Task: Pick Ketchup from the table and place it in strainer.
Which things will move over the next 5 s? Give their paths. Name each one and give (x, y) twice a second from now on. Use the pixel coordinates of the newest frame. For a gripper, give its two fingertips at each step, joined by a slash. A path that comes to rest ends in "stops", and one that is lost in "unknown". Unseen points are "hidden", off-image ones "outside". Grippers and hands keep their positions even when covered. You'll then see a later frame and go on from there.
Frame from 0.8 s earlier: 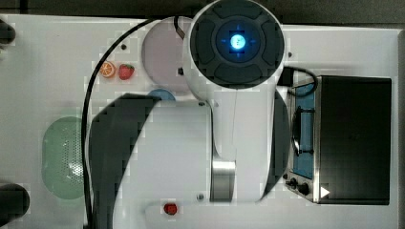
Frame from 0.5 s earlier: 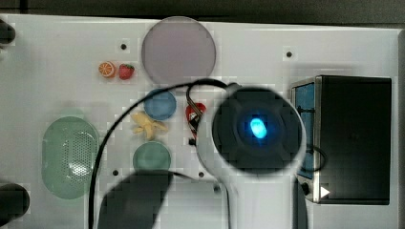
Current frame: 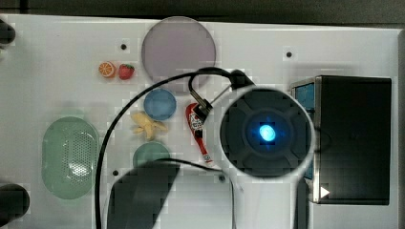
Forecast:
red ketchup bottle: (198, 128) (198, 128) (198, 128) hidden hidden (196, 126) (180, 116) (142, 127) (84, 146) (58, 154) (69, 154)
gripper: (239, 150)/(208, 118) (225, 130)/(193, 121) (221, 118)/(191, 119) (218, 117)/(191, 120) (211, 134)/(191, 136) (212, 129)/(194, 131) (202, 119)/(178, 123) (148, 119)/(122, 122) (83, 147)/(58, 148) (60, 156)/(37, 155) (79, 153)/(48, 148)

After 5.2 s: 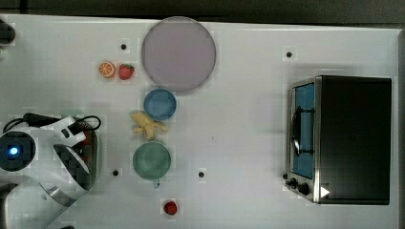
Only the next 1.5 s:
gripper: (79, 148)/(48, 143) (93, 148)/(60, 139) (130, 118)/(93, 92) (213, 124)/(182, 87)

